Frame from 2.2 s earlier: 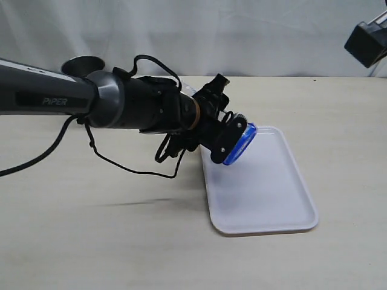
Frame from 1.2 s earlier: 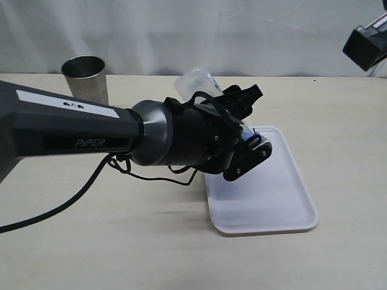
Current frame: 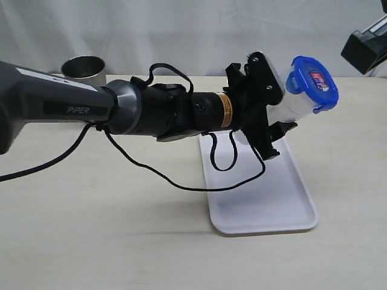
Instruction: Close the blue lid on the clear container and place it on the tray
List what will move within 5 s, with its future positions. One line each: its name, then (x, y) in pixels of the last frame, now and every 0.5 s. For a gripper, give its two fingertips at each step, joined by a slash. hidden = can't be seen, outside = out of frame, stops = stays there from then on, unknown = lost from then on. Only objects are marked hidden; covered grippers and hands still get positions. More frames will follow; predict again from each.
clear container with blue lid: (282, 107) (282, 121) (276, 131) (270, 138) (266, 140) (264, 139) stops
robot's left gripper: (279, 91)/(295, 126) (284, 110)/(304, 137) (279, 121)/(297, 147) (272, 126)/(292, 153) (271, 127)/(291, 157) (258, 132)/(272, 164) (242, 135)/(253, 165) (222, 136)/(227, 149) (187, 108)/(187, 108) (111, 60)/(111, 60) (48, 6)/(48, 6)

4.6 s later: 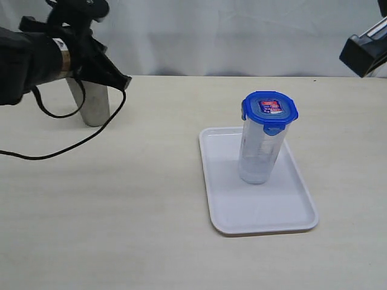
robot's left gripper: (102, 51)/(102, 51) outside outside outside outside outside outside outside outside outside outside

